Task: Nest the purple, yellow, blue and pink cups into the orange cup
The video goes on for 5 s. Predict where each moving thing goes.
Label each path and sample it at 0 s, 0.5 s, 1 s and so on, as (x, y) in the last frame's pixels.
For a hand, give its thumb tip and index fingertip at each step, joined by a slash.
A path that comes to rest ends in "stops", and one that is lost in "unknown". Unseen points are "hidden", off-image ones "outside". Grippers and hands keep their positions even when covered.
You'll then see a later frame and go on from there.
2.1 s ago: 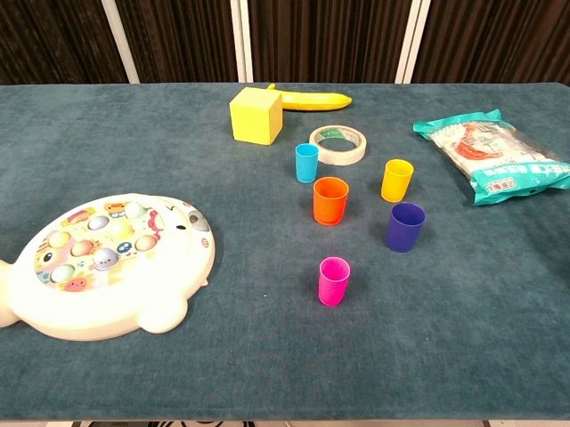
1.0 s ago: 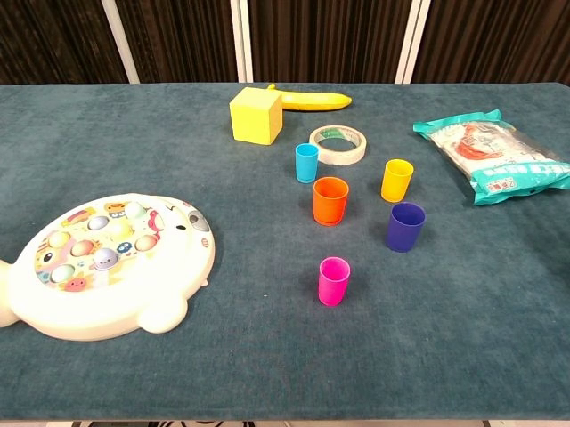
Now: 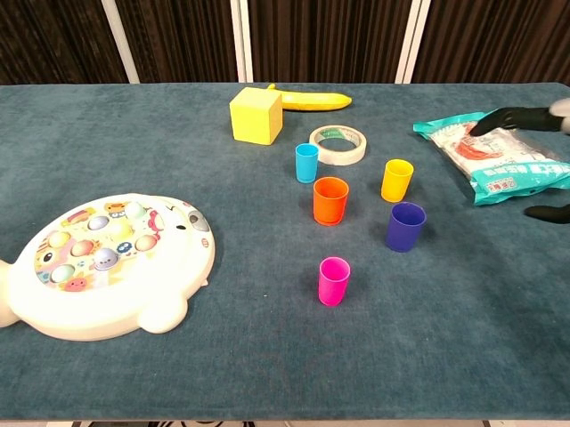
purple cup: (405, 227) (405, 227) (405, 227) (405, 227) (404, 227) (400, 210) (385, 164) (343, 142) (333, 154) (333, 165) (334, 178)
silver and black robot hand: (525, 212)/(471, 133) (464, 228)/(421, 168) (430, 233)/(400, 189) (418, 232)/(395, 197) (414, 231)/(395, 202) (409, 213)/(393, 186) (395, 166)/(380, 138) (352, 142)/(336, 114) (340, 154)/(326, 128) (339, 165)/(327, 141) (341, 175)/(328, 149)

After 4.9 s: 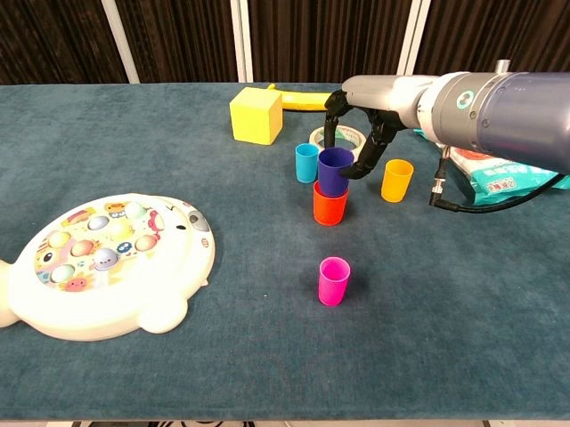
purple cup: (335, 173) (330, 198) stops
yellow cup: (396, 181) (396, 181) (396, 181) (396, 181) (396, 181) (396, 181) (396, 181) (397, 181) (395, 170) (357, 162) (338, 156)
silver and black robot hand: (341, 173)/(330, 149) (343, 184)/(320, 149) (353, 167)/(328, 114) (411, 159)/(387, 110) (407, 172)/(387, 136) (403, 178)/(387, 149) (403, 181)/(391, 158) (403, 182)/(395, 161) (401, 171)/(394, 149) (366, 161)/(354, 138) (346, 155)/(335, 131)

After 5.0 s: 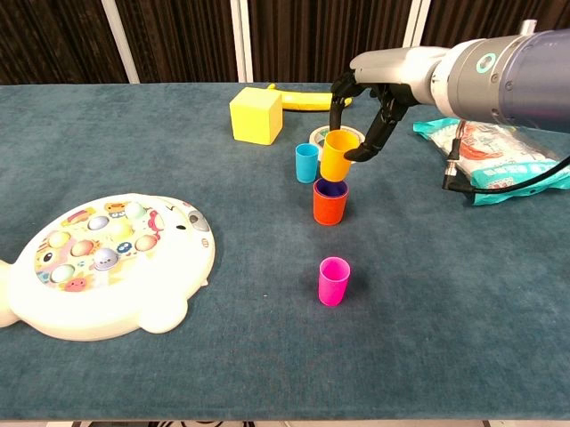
yellow cup: (338, 156) (344, 161) (345, 173) (339, 183) (330, 197) stops
silver and black robot hand: (346, 155)/(335, 131) (350, 161)/(340, 137) (351, 174)/(341, 151) (347, 182)/(334, 155) (342, 168)/(321, 129) (327, 146)/(312, 112) (311, 158)/(302, 130) (306, 165)/(299, 143) (305, 161)/(300, 141) stops

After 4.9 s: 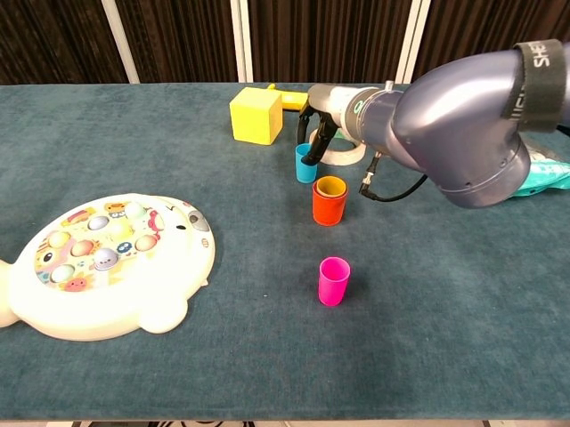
light blue cup: (306, 163) (306, 161) (301, 143) (321, 117) (353, 128) (350, 148) (339, 163) (336, 170) (336, 178) (331, 195) (330, 197)
silver and black robot hand: (303, 160)/(301, 144) (301, 159)/(300, 143) (297, 140)/(295, 123) (319, 114)/(313, 94) (353, 127)/(343, 104) (350, 148)/(341, 126) (339, 163)/(330, 141) (335, 170)/(326, 149) (336, 176)/(326, 152) (340, 172)/(317, 118) (393, 202)/(349, 138)

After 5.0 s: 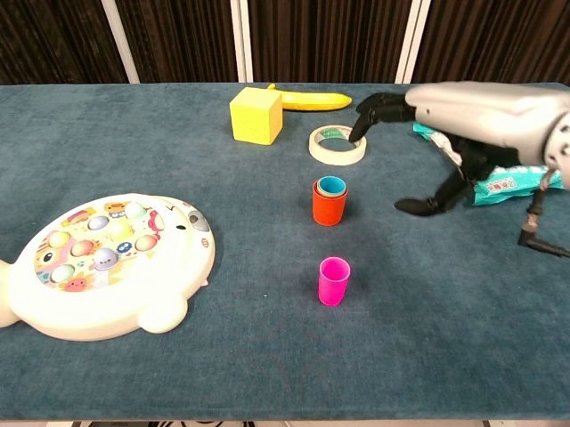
pink cup: (333, 281) (333, 281) (333, 281) (333, 281) (333, 281) (333, 281) (333, 281) (331, 281) (333, 259) (328, 184) (321, 152)
silver and black robot hand: (396, 205)/(351, 140) (405, 259)/(347, 189) (378, 278)/(325, 216) (358, 288)/(311, 236) (349, 286)/(314, 246) (346, 285)/(318, 253) (344, 286)/(322, 261) (341, 286)/(321, 261) (342, 264)/(323, 236) (338, 185)/(321, 159) (328, 150)/(314, 128)

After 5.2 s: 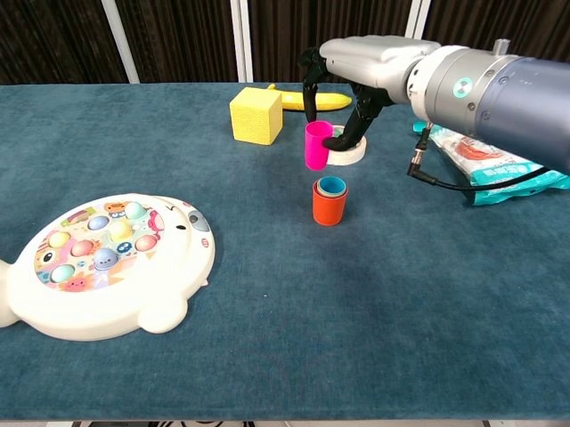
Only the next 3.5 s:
pink cup: (318, 145) (331, 155) (338, 164) (338, 175) (333, 192) stops
silver and black robot hand: (324, 142)/(312, 122) (337, 152)/(325, 132) (344, 162)/(332, 141) (344, 174)/(328, 149) (346, 170)/(316, 107) (398, 127)/(363, 42) outside outside

